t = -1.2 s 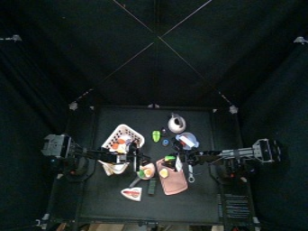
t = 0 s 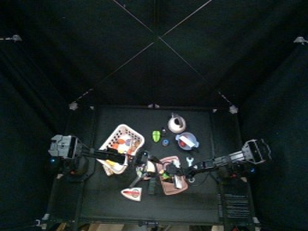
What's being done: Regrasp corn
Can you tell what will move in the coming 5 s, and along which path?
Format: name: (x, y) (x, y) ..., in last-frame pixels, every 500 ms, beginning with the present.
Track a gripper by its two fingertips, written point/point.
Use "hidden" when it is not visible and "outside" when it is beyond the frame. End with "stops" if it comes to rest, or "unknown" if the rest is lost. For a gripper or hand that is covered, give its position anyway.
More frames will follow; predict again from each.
toy corn cob: (167, 175) (166, 173) (165, 172) (164, 172) (164, 172) (164, 172) (166, 172) (169, 179) (173, 189) stops
left gripper: (162, 163)/(157, 179) (163, 166)/(159, 179) (164, 168)/(161, 179) (165, 169)/(161, 178) (165, 170)/(162, 176) (166, 169)/(162, 173) (161, 167)/(159, 170) (158, 165)/(155, 171) stops
right gripper: (161, 181)/(164, 171) (161, 179)/(163, 170) (160, 177)/(163, 169) (160, 177)/(163, 169) (160, 177)/(163, 169) (161, 176)/(163, 169) (161, 176)/(164, 169) (164, 177)/(167, 169) (168, 181)/(171, 170) (170, 185)/(172, 174) (170, 188)/(171, 177)

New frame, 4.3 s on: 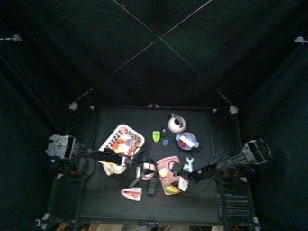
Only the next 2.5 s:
toy corn cob: (173, 190) (173, 189) (172, 188) (172, 185) (171, 183) (172, 182)
right gripper: (170, 184)/(172, 172) (170, 187)/(171, 176) (170, 189)/(170, 180) (170, 189)/(169, 180) (171, 187)/(170, 179) (171, 187)/(171, 178)

